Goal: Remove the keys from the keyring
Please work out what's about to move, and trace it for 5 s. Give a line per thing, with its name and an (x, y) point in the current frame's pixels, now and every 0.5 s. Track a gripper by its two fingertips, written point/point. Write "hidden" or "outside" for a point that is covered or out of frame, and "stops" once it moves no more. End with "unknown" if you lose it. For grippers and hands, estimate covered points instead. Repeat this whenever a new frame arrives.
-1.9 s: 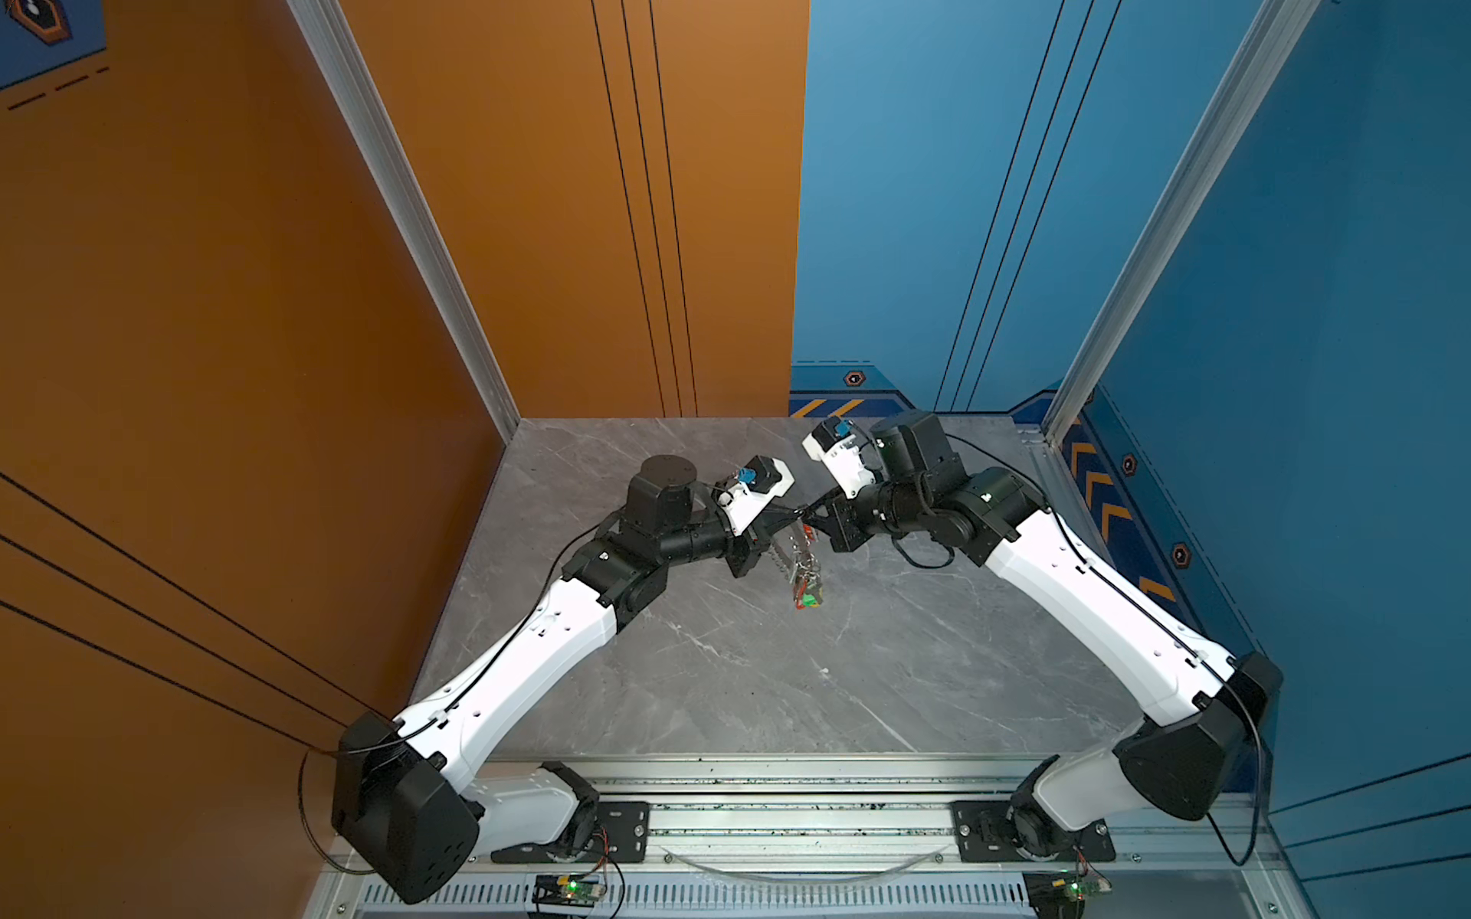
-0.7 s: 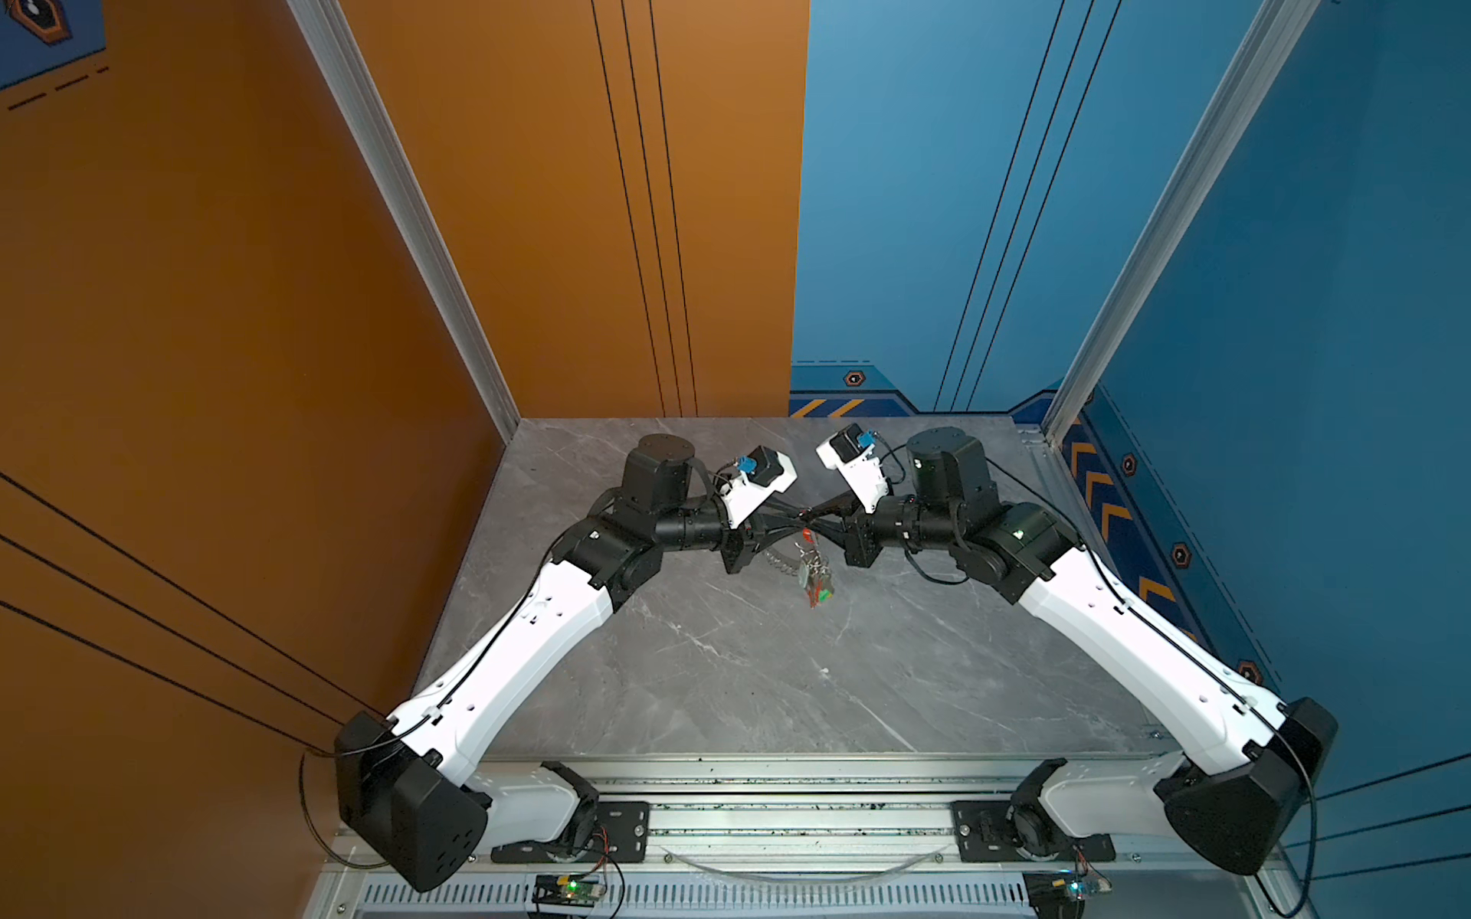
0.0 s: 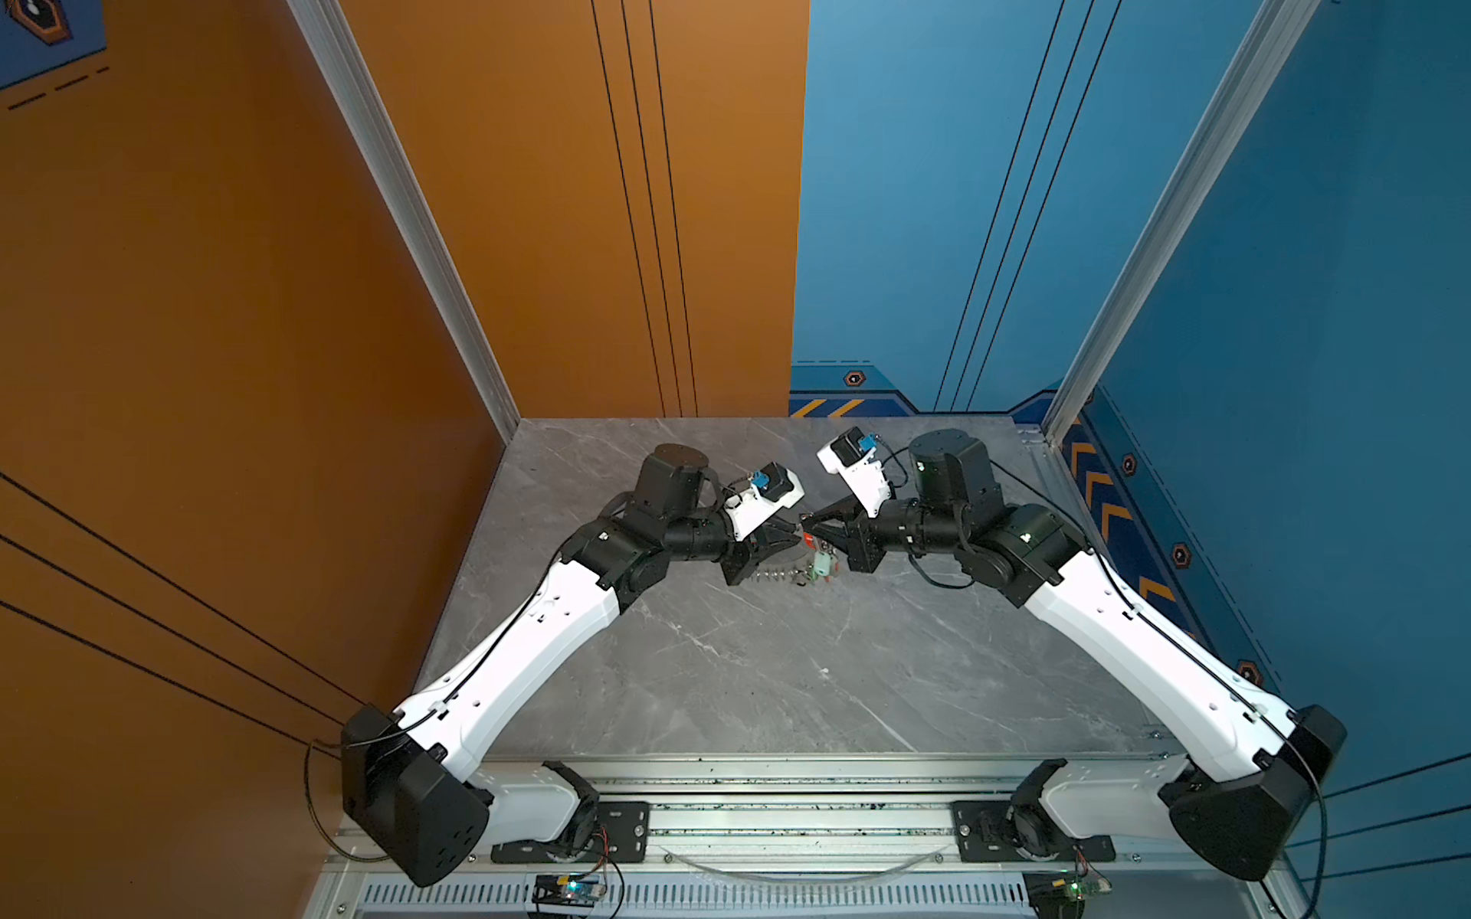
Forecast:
key with red tag: (807, 535) (809, 537) (811, 536) (820, 534) (834, 528) (842, 528) hidden (821, 588) stops
key with pale mint tag: (821, 567) (790, 586) (812, 582) (823, 588) (817, 596) (805, 603) (793, 601) (790, 597) (792, 587) (792, 577) (788, 570)
robot's left gripper: (794, 532)/(799, 541) (798, 520)/(804, 531) (805, 524)/(806, 524) (804, 526)/(804, 527) (807, 528)/(808, 529) (805, 536)/(805, 536) (790, 527)/(790, 528) (781, 530)/(781, 530) (772, 523)/(772, 523) (768, 509)/(768, 509) (770, 507)/(770, 507)
robot's right gripper: (805, 525)/(806, 523) (803, 527)/(804, 526) (805, 527)/(806, 525) (817, 523)/(818, 521) (830, 523)/(831, 522) (836, 510)/(837, 509) (844, 575)/(846, 575) (825, 595)/(842, 589) (825, 569)/(850, 552) (795, 561)/(812, 539) (781, 544)/(789, 531)

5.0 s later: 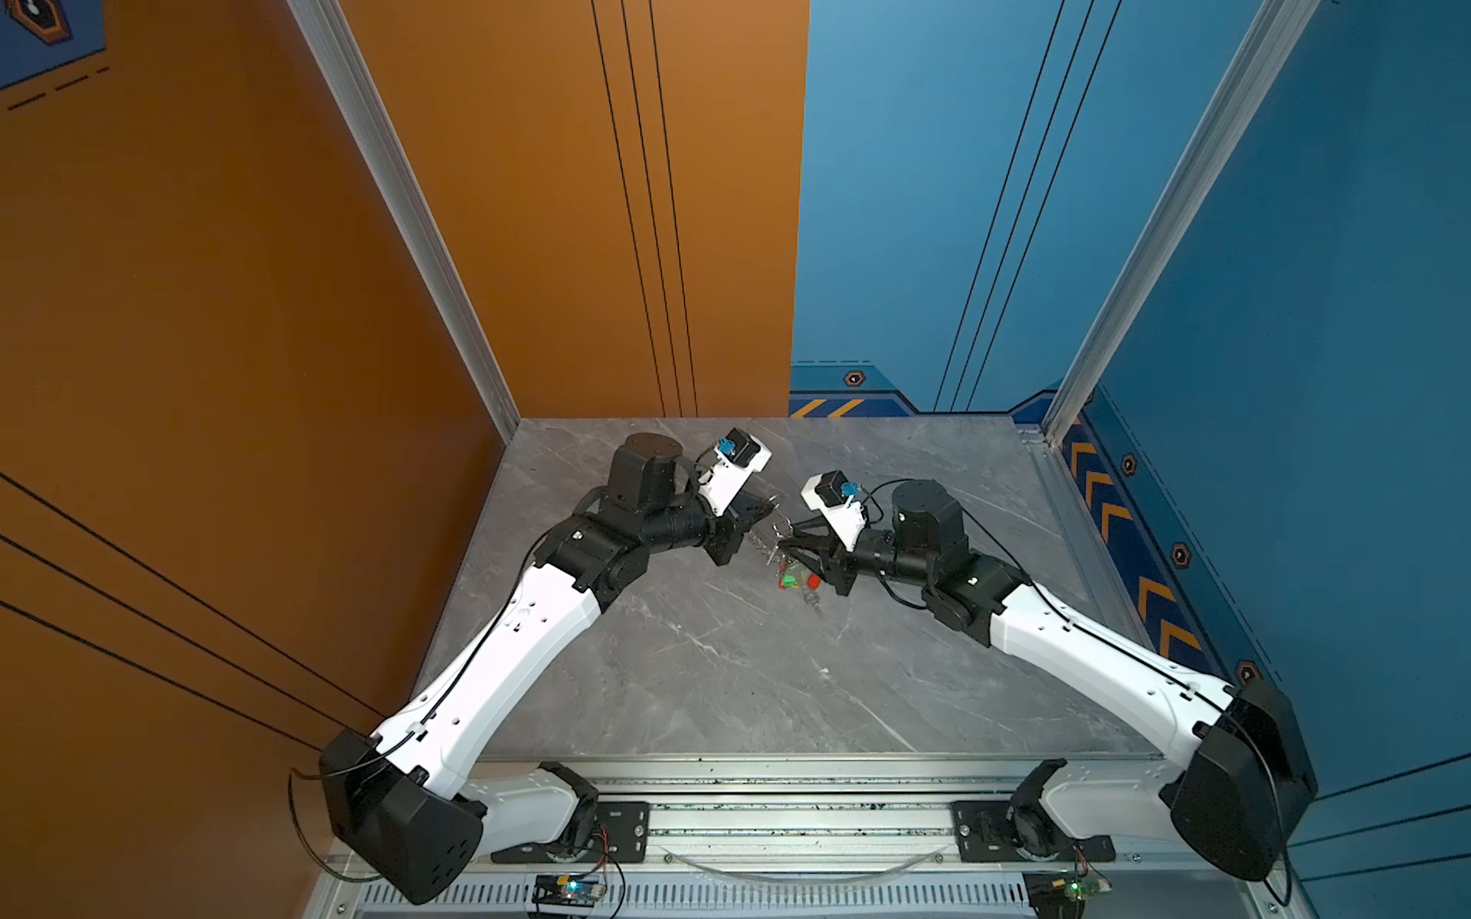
large metal keyring with coloured key tags: (781, 542) (781, 540) (781, 530) (788, 509) (780, 480) (772, 470) (768, 464) (766, 464) (765, 459) (775, 465) (768, 501)
key with pale mint tag: (788, 570) (784, 570) (778, 547) (783, 509) (776, 512) (774, 509) (771, 506) (770, 504) (770, 490) (765, 474) (748, 486)
robot's left gripper: (770, 507)/(770, 507) (769, 501)/(769, 501) (767, 495)/(767, 495) (765, 471)/(773, 480) (737, 464)/(763, 492) (723, 506)/(758, 537) (743, 489)/(769, 509) (767, 491)/(781, 505) (777, 497)/(780, 501) (769, 484)/(770, 486) (746, 496)/(747, 498)
robot's right gripper: (781, 544)/(789, 531) (776, 562)/(785, 544) (780, 544)/(784, 537) (787, 519)/(791, 512) (802, 500)/(805, 492) (799, 484)/(802, 477) (794, 489)/(797, 481) (791, 491)/(794, 483) (791, 482)/(795, 475) (800, 482)/(804, 475) (780, 520)/(792, 505)

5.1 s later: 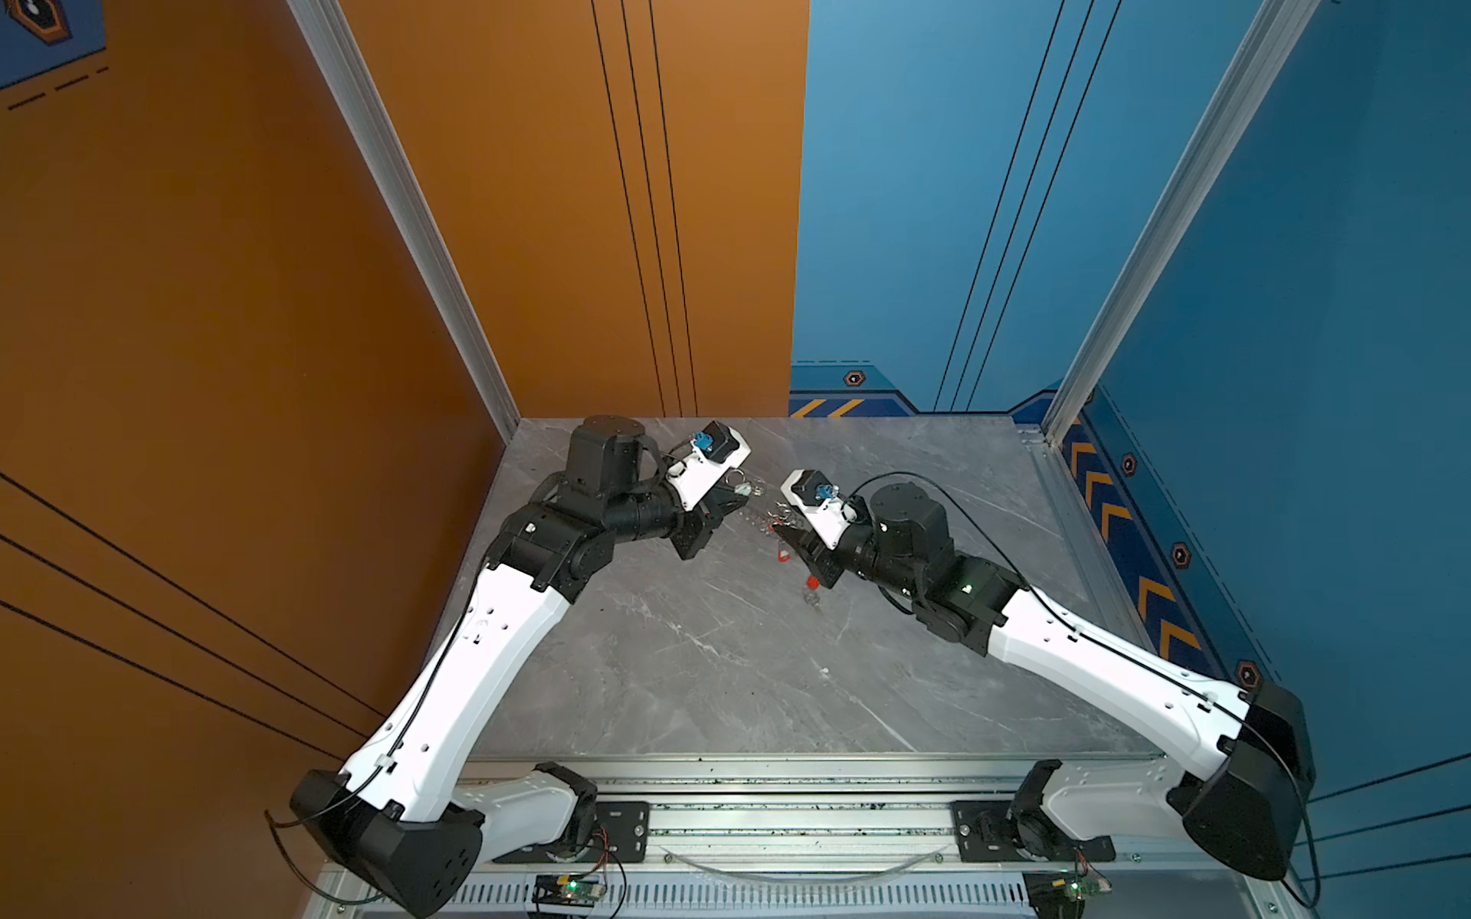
large metal keyring with coloured key tags: (765, 510) (749, 551) (743, 575) (735, 576) (733, 570) (750, 564) (752, 556) stops
key with pale mint tag: (745, 489) (735, 506) (727, 521) (729, 518) (729, 517) (728, 515) (726, 510) stops
robot's right gripper: (776, 527)/(792, 506) (765, 531)/(786, 499) (760, 521)/(773, 497) (748, 524)/(754, 507) (740, 518)/(742, 510) (737, 518)/(738, 516) (749, 502)/(750, 500) (739, 494)/(739, 493) stops

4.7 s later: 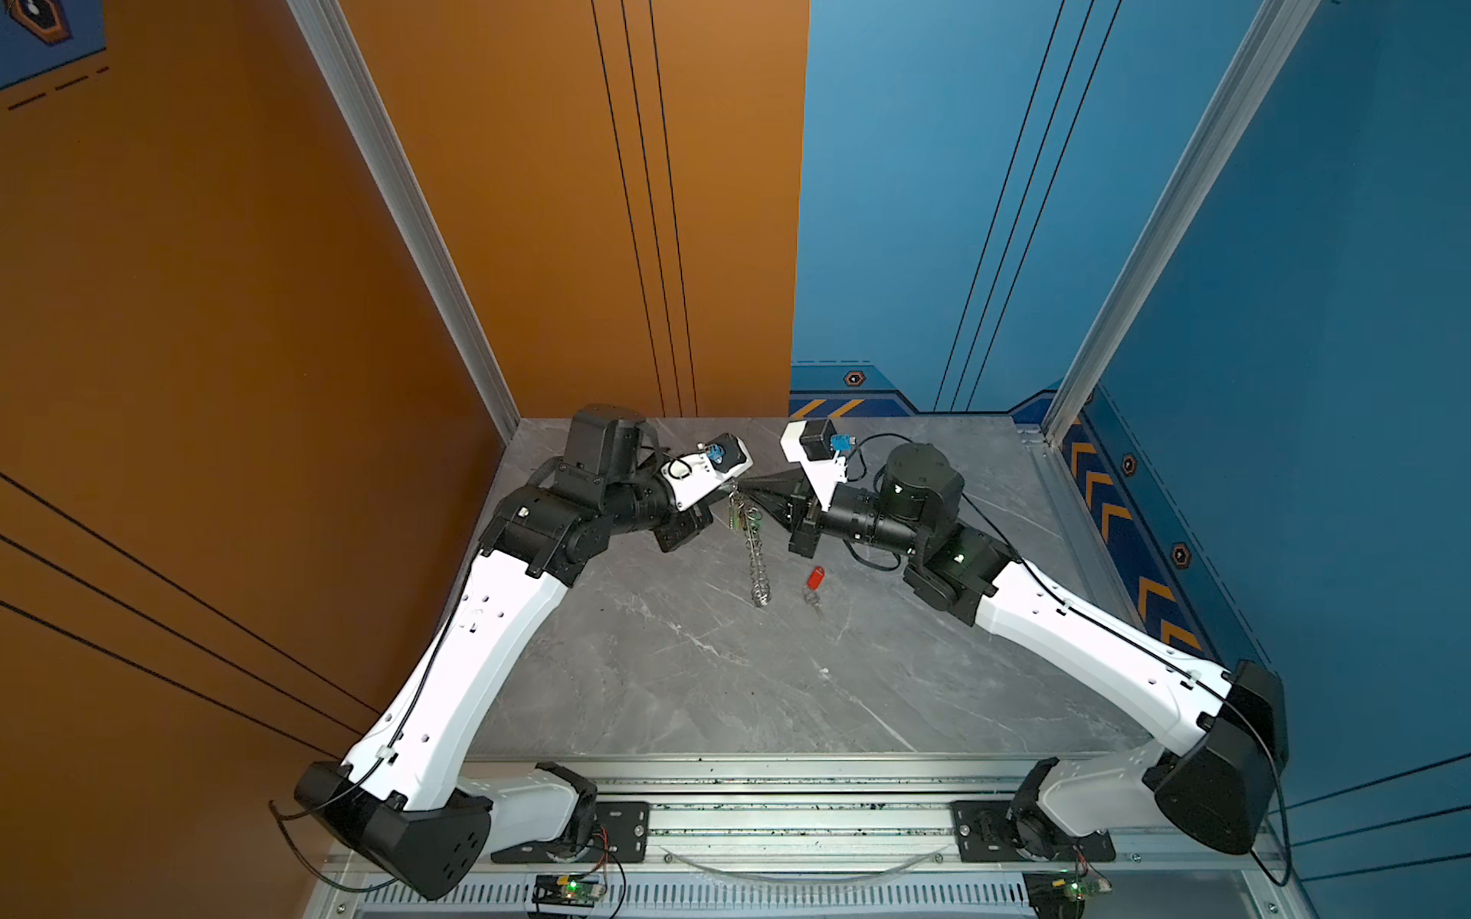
large metal keyring with coloured key tags: (752, 547) (753, 552) (753, 556) (747, 561) (748, 559) (740, 561) (721, 569) (720, 574) (731, 570) (733, 562) (732, 558)
key with pale mint tag: (726, 496) (727, 500) (728, 504) (727, 508) (729, 516) (734, 523) (738, 523) (737, 521) (734, 516) (729, 508) (724, 505)
robot's left gripper: (721, 490)/(722, 492) (720, 483)/(721, 485) (723, 494)/(723, 496) (724, 501)/(724, 503) (722, 509)/(722, 511) (723, 515)/(725, 516) (725, 527)/(727, 528) (725, 528)/(727, 529) (724, 523)/(726, 524) (718, 517)/(720, 518) (707, 512)/(708, 513)
robot's right gripper: (739, 487)/(740, 486) (745, 494)/(745, 493) (748, 507)/(748, 505) (748, 507)/(750, 499) (759, 521)/(769, 498) (761, 567)/(779, 540) (735, 553)/(754, 533) (734, 523)/(744, 512) (731, 524)/(739, 514) (735, 514)/(736, 513) (735, 508)/(736, 507)

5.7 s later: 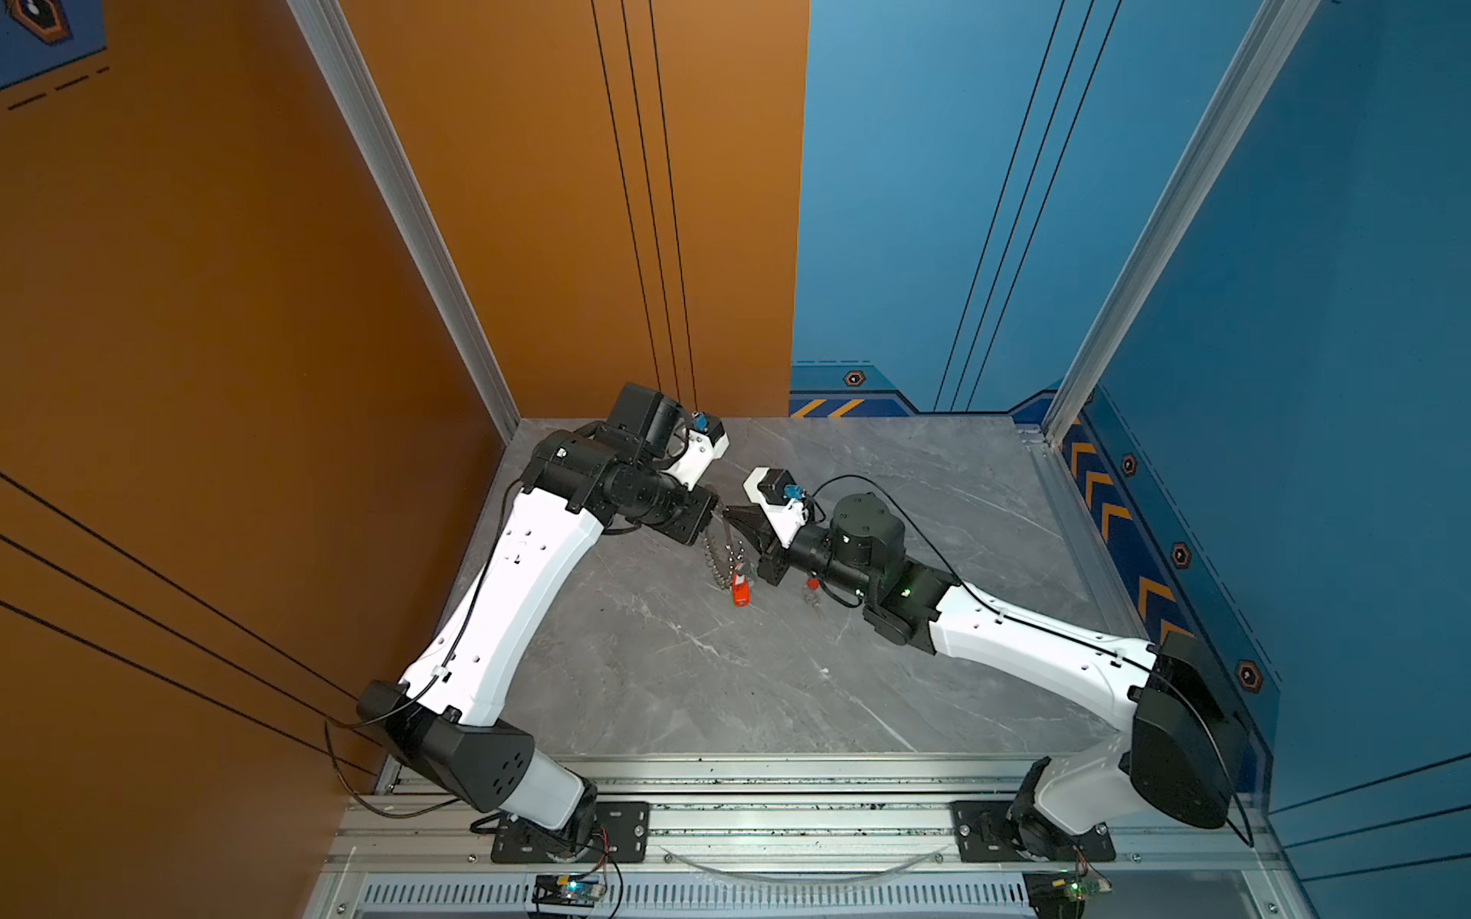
large metal keyring with coloured key tags: (731, 556) (724, 547) (703, 553) (690, 554) (693, 553) (700, 552) (707, 552) (705, 541) (714, 532) (789, 518) (831, 518)
robot's left gripper: (703, 518)/(705, 519) (708, 511)/(710, 512) (701, 514)/(702, 515) (699, 517)/(700, 517) (702, 518)/(703, 519) (703, 515)/(705, 516) (689, 511)/(691, 512) (674, 511)/(675, 511) (672, 523)/(674, 524) (718, 580)/(720, 580) (777, 602)/(778, 602)
robot's right gripper: (726, 511)/(727, 510) (729, 501)/(732, 498) (720, 508)/(731, 492) (708, 529)/(718, 513) (706, 523)/(716, 509) (709, 513)/(713, 508) (715, 506)/(716, 504) (715, 503)/(716, 502) (719, 497)/(720, 496) (798, 481)/(800, 480) (845, 482)/(846, 481)

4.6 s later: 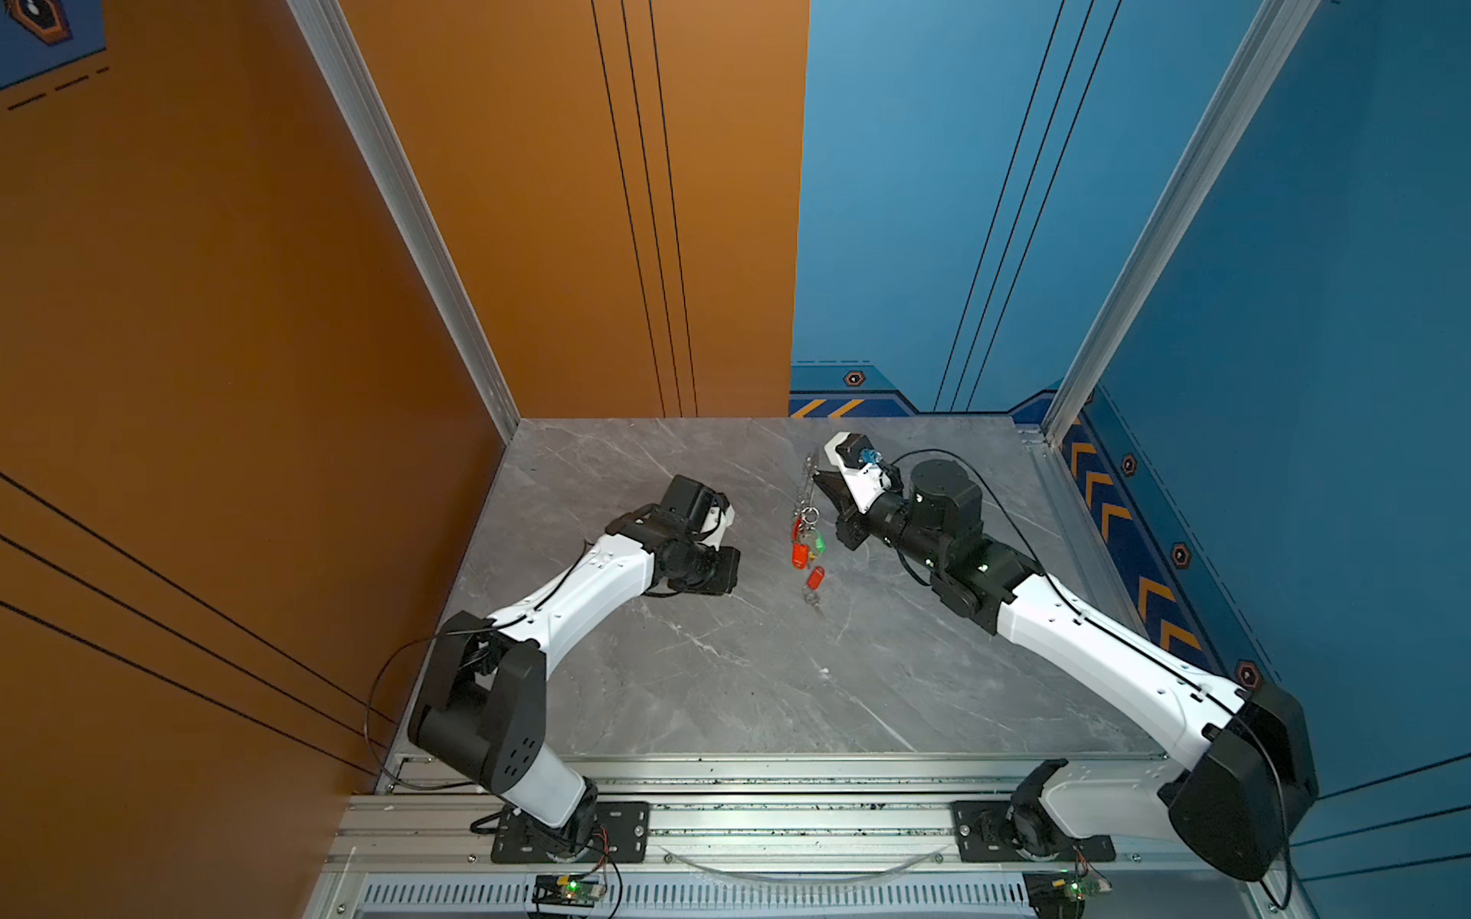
large metal keyring with coloured key tags: (807, 515) (837, 519) (824, 536) (806, 540) (785, 536) (765, 532) (754, 545) (758, 563) stops
robot's left gripper: (734, 582)/(735, 582) (782, 600)/(783, 600) (763, 579)/(788, 578) (718, 560)/(747, 556) (707, 561)/(739, 554) (690, 560)/(724, 552) (679, 574)/(713, 564) (674, 582)/(708, 571) stops
robot's right gripper: (815, 477)/(816, 476) (847, 483)/(848, 482) (836, 491)/(837, 489) (809, 490)/(810, 489) (791, 480)/(792, 480) (757, 480)/(759, 479) (735, 503)/(737, 500) (734, 518)/(739, 511) (739, 523)/(755, 504) (764, 564)/(784, 527) (773, 583)/(787, 546)

